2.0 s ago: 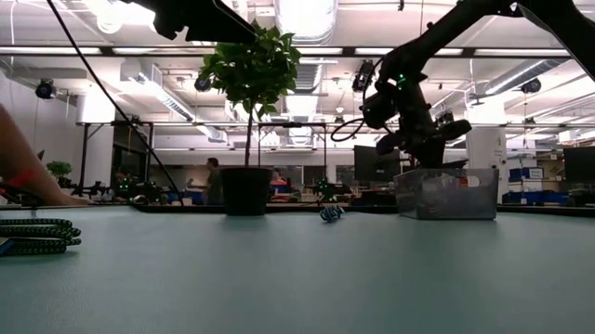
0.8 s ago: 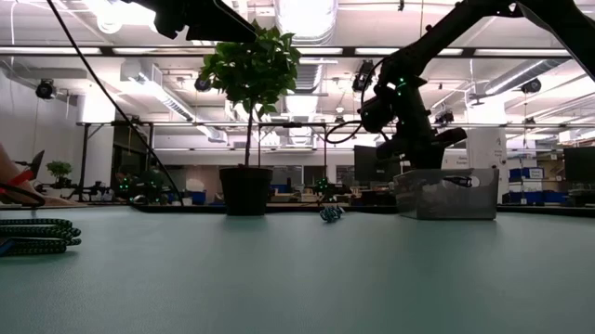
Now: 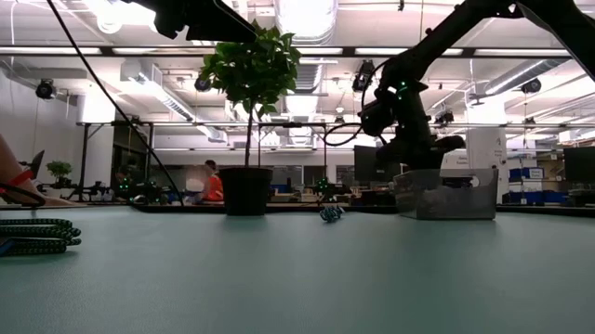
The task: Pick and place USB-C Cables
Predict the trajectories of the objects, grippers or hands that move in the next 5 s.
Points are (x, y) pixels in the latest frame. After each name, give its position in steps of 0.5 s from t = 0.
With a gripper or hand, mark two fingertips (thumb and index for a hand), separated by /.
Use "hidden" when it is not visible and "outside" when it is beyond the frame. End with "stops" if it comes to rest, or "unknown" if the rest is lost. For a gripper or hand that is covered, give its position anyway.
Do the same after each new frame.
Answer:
black and white coiled cable: (441, 189) (440, 196) (439, 205) stops
green braided cable: (35, 237) (35, 237) (35, 237) (35, 237) (35, 237) (35, 237) (35, 237) (35, 237) (37, 235) (40, 233) (80, 154)
robot's left gripper: (249, 30)/(252, 34) (249, 30)/(252, 34) (249, 30)/(252, 34) (249, 32)/(251, 35) (244, 45)/(247, 43) (217, 92)/(216, 84) (128, 99)/(102, 68) (32, 164)/outside outside outside (12, 177)/(9, 177)
robot's right gripper: (433, 188)/(433, 188) (432, 195)/(434, 195) (427, 196)/(436, 194) (420, 173)/(430, 172) (369, 126)/(375, 128) (347, 106)/(350, 109) (334, 100)/(336, 104) (334, 95)/(335, 99) stops

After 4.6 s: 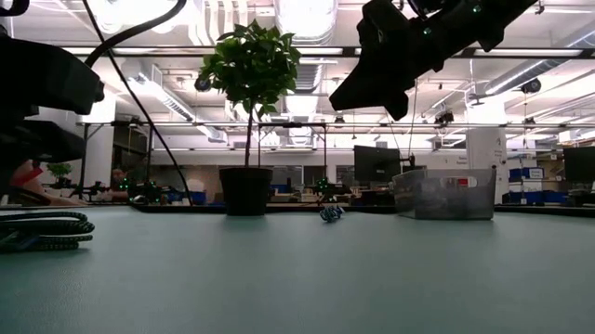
green braided cable: (41, 232) (89, 134) (137, 51) (180, 26) (205, 17) (219, 18) (233, 19) (250, 18) (298, 38) (366, 71) (419, 112)
robot's left gripper: outside (50, 148)/(48, 148) outside outside outside outside outside outside outside outside (229, 4)/(230, 3)
robot's right gripper: (335, 96)/(336, 100) (335, 91)/(336, 96) (315, 30)/(315, 35) outside/(284, 1) outside outside outside outside outside (348, 62)/(348, 64) (396, 114)/(397, 115)

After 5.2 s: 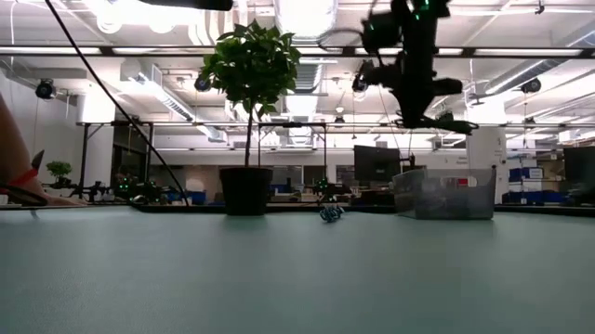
green braided cable: (435, 125) (444, 145) (448, 164) (448, 181) (450, 188) (448, 200) stops
robot's left gripper: (229, 4)/(230, 3) (229, 5)/(230, 3) (229, 5)/(230, 4) (229, 5)/(230, 4) (229, 5)/(230, 4) (229, 5)/(230, 4) (229, 5)/(230, 4) (229, 6)/(230, 3) (229, 6)/(230, 3) (228, 9)/(231, 2) (257, 12)/outside
robot's right gripper: (409, 128)/(411, 128) (427, 152)/(429, 152) (436, 170)/(438, 170) (440, 185)/(442, 184) (443, 190)/(446, 189) (439, 189)/(450, 187) (425, 168)/(437, 166) (370, 157)/(382, 159) (346, 166)/(356, 168) (367, 142)/(372, 140) (376, 71)/(377, 70)

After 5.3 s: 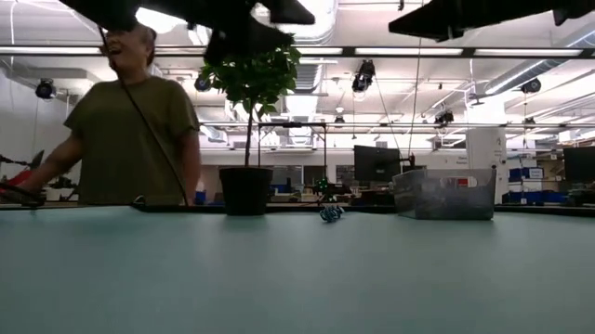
blue coiled cable: (331, 213) (331, 213) (331, 213) (330, 213) (325, 175) hidden hidden hidden hidden hidden hidden
human hand: outside outside outside outside outside (71, 200)/(58, 205) outside outside outside (71, 202)/(90, 204) (59, 202)/(79, 203)
robot's left gripper: (287, 40)/(304, 22) (317, 112)/(339, 105) (316, 200)/(338, 197) (310, 217)/(330, 214) (325, 200)/(325, 200) (302, 45)/(303, 44) outside outside outside outside outside
robot's right gripper: (391, 23)/(391, 24) (400, 21)/(399, 21) (397, 21)/(396, 21) (394, 28)/(393, 28) (393, 23)/(393, 24) (395, 24)/(394, 26) outside outside outside outside outside

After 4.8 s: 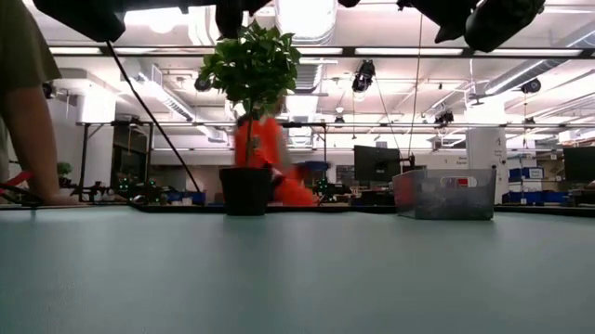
blue coiled cable: hidden hidden (368, 33) (407, 74) (424, 113) (428, 143) (430, 157) (432, 166) (433, 174) (434, 181) (435, 186)
robot's left gripper: outside (294, 22)/(304, 5) (291, 49)/(302, 35) (287, 41)/(298, 28) (286, 38)/(297, 24) (286, 39)/(297, 25) (286, 40)/(296, 27) stops
robot's right gripper: outside outside (350, 36)/(351, 37) (403, 91)/(404, 92) (415, 128)/(417, 128) (423, 157)/(425, 157) (427, 168)/(428, 168) (433, 173)/(434, 172) (432, 180)/(433, 179) (434, 187)/(435, 186) (433, 194)/(439, 192)

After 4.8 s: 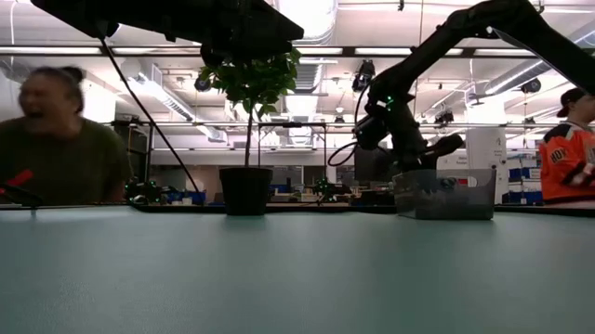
robot's left gripper: (286, 43)/(296, 30) (286, 43)/(296, 30) (286, 43)/(296, 30) (264, 16)/(269, 2) (170, 55)/(156, 48) (154, 43)/(154, 43) (143, 76)/(143, 76) (144, 87)/(144, 87) (146, 96)/(146, 96) (147, 106)/(147, 106) (148, 111)/(148, 111)
robot's right gripper: (433, 192)/(435, 192) (433, 193)/(443, 189) (427, 157)/(437, 154) (363, 102)/(364, 105) (412, 41)/(411, 42) (445, 59)/(445, 59) (461, 68)/(461, 68) (480, 67)/(480, 67) (482, 77)/(482, 77) (480, 91)/(480, 91) (480, 92)/(480, 92)

